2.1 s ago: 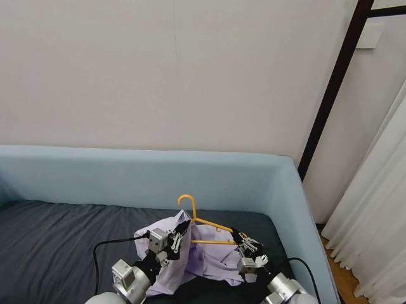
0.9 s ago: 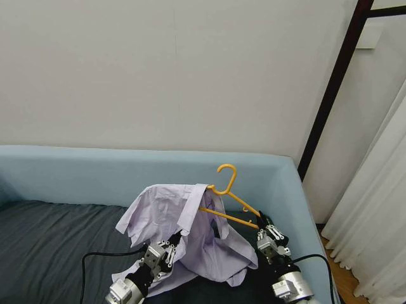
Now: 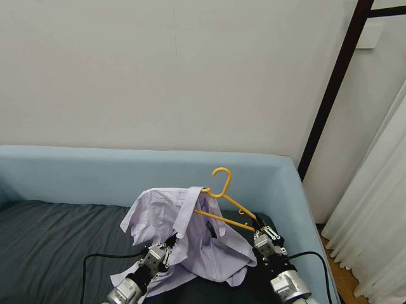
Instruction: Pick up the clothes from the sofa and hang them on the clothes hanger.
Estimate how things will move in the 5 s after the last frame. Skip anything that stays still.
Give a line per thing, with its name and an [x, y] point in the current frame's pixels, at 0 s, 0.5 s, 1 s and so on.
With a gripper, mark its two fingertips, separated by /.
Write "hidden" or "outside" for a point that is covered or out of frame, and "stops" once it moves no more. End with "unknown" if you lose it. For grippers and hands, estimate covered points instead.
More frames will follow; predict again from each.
lavender shirt: [187, 241] [183, 237] [181, 243] [179, 246] [177, 247] [175, 247] [177, 246] [178, 245] [180, 239] [183, 232] [185, 232]
orange clothes hanger: [207, 201] [204, 195] [202, 196] [198, 197] [193, 198] [191, 198] [197, 194] [204, 191] [209, 178] [215, 168] [215, 168]
robot's left gripper: [176, 235]/[176, 235] [177, 232]/[179, 233] [166, 215]/[179, 232] [145, 182]/[153, 210] [157, 173]/[158, 196] [172, 185]/[168, 204] [180, 191]/[178, 201] [184, 196]/[183, 198] [191, 177]/[191, 179] [194, 171]/[194, 172] [192, 171]/[192, 173]
robot's right gripper: [255, 216]/[254, 217] [252, 214]/[250, 214] [250, 209]/[249, 210] [235, 206]/[234, 207] [233, 207]/[232, 208] [238, 207]/[237, 207] [241, 205]/[240, 206] [245, 204]/[244, 205] [234, 209]/[220, 217] [238, 227]/[217, 229] [228, 227]/[211, 231]

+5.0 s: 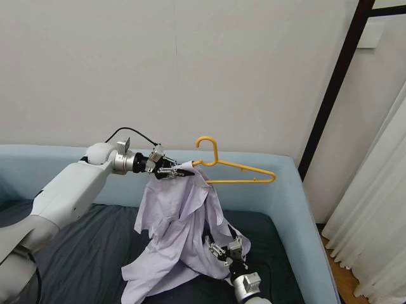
lavender shirt: [185, 232] [184, 232] [185, 232] [190, 227] [197, 222] [204, 218] [209, 215] [210, 215] [215, 216] [223, 217] [228, 218]
orange clothes hanger: [215, 168] [212, 168] [213, 168] [214, 168] [215, 166] [216, 164] [217, 162] [217, 161] [222, 162] [231, 164] [236, 163]
robot's left gripper: [192, 171]/[192, 173] [189, 171]/[189, 173] [189, 172]/[189, 173] [190, 172]/[190, 173] [189, 173]/[188, 174] [190, 166]/[189, 168] [192, 168]/[191, 170] [195, 165]/[195, 166] [193, 170]/[193, 171] [208, 171]/[208, 173] [211, 168]/[211, 170]
robot's right gripper: [228, 227]/[211, 231] [225, 226]/[219, 227] [238, 213]/[238, 213] [251, 195]/[251, 195] [274, 171]/[274, 171] [291, 155]/[291, 155] [292, 146]/[292, 146] [284, 148]/[284, 148] [271, 148]/[271, 148] [247, 178]/[246, 178] [238, 199]/[238, 199]

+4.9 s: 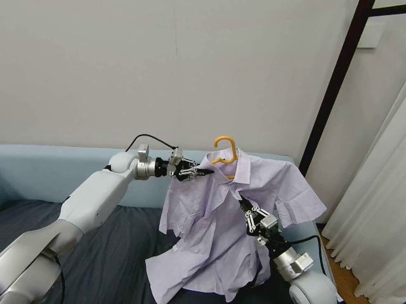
lavender shirt: [228, 218] [228, 217] [227, 218] [223, 216] [223, 219] [232, 230] [240, 241] [241, 242] [242, 243] [246, 232] [249, 222]
orange clothes hanger: [235, 164] [236, 161] [235, 160] [230, 158] [229, 164] [237, 182] [244, 199] [247, 201] [251, 202] [256, 183] [262, 165]
robot's left gripper: [211, 170]/[212, 171] [212, 166]/[212, 168] [211, 165]/[212, 167] [208, 160]/[208, 162] [205, 160]/[204, 161] [212, 183]/[211, 185] [225, 190]/[224, 192] [227, 191]/[227, 193] [230, 192]/[230, 193] [227, 171]/[224, 186] [205, 126]/[205, 151]
robot's right gripper: [240, 196]/[240, 196] [228, 209]/[228, 209] [234, 212]/[234, 212] [235, 227]/[226, 235] [273, 174]/[259, 194] [287, 188]/[279, 211] [287, 197]/[280, 218] [284, 206]/[279, 216] [282, 216]/[281, 217] [282, 209]/[282, 210] [283, 197]/[283, 198]

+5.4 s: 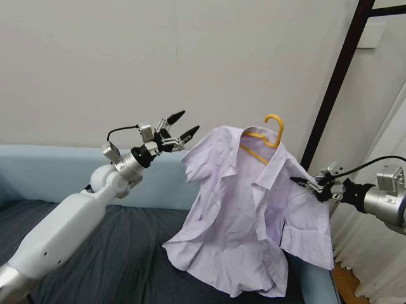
lavender shirt: [251, 213] [281, 198] [298, 176] [293, 177] [290, 178] [287, 179] [284, 176] [282, 177] [280, 176] [280, 173] [287, 176]
orange clothes hanger: [267, 150] [284, 134] [294, 110] [290, 105] [287, 105] [285, 108] [282, 106] [280, 105] [278, 104] [280, 102] [286, 108]
robot's left gripper: [184, 112]/[197, 126] [188, 151]/[207, 159] [217, 181]/[236, 194] [239, 183]/[254, 197] [251, 166]/[259, 182] [266, 191]/[265, 205] [265, 189]/[265, 200] [254, 184]/[254, 199] [261, 192]/[261, 202] [263, 197]/[263, 199] [248, 175]/[248, 175]
robot's right gripper: [293, 178]/[293, 178] [310, 161]/[309, 162] [325, 139]/[324, 140] [322, 135]/[322, 135] [317, 138]/[316, 138] [316, 137]/[316, 138] [314, 136]/[313, 136] [311, 135]/[311, 135] [309, 134]/[309, 135] [310, 134]/[309, 134] [324, 132]/[323, 133]

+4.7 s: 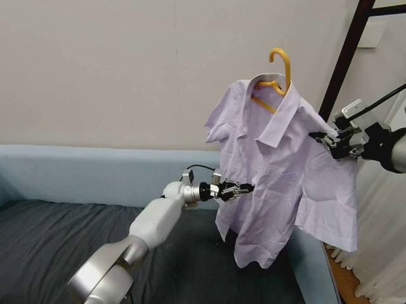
lavender shirt: [282, 170] [291, 182] [290, 191] [288, 192] [290, 187] [295, 189] [300, 192] [308, 189] [326, 173] [344, 158] [334, 163]
orange clothes hanger: [283, 101] [289, 115] [291, 125] [292, 129] [299, 120] [304, 128] [309, 137] [318, 138] [341, 114] [364, 91] [350, 101]
robot's left gripper: [257, 187]/[257, 188] [250, 173]/[250, 173] [260, 187]/[260, 187] [247, 190]/[247, 190] [224, 192]/[229, 201] [200, 188]/[216, 199] [204, 197]/[220, 209] [198, 203]/[215, 214] [185, 206]/[202, 218] [194, 204]/[212, 216] [187, 204]/[206, 217]
robot's right gripper: [314, 132]/[313, 133] [320, 139]/[320, 139] [316, 153]/[316, 153] [315, 157]/[314, 158] [321, 147]/[321, 147] [342, 147]/[341, 147] [348, 155]/[348, 155] [328, 165]/[328, 165] [325, 153]/[325, 153] [385, 125]/[384, 125] [390, 88]/[390, 88]

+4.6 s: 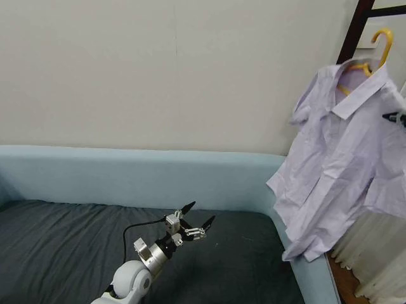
lavender shirt: [346, 156] [332, 164] [317, 173] [302, 182] [280, 136] [286, 99] [312, 97] [336, 111] [347, 119] [348, 119] [344, 117]
orange clothes hanger: [367, 87] [347, 103] [328, 118] [308, 134] [292, 66] [306, 19] [336, 12] [361, 29] [376, 39] [377, 36] [375, 34]
robot's left gripper: [194, 204]/[212, 216] [187, 205]/[205, 218] [181, 210]/[200, 223] [174, 213]/[193, 225] [172, 210]/[190, 220] [170, 205]/[188, 216] [172, 198]/[190, 209] [171, 200]/[190, 211] [168, 206]/[187, 219] [160, 204]/[179, 215] [164, 199]/[182, 208]
robot's right gripper: [388, 114]/[387, 114] [388, 90]/[387, 90] [383, 114]/[382, 114] [319, 152]/[319, 153] [301, 90]/[300, 90] [322, 33]/[321, 33] [360, 41]/[359, 41] [367, 50]/[366, 50] [405, 70]/[404, 70] [398, 59]/[397, 59] [387, 62]/[387, 62]

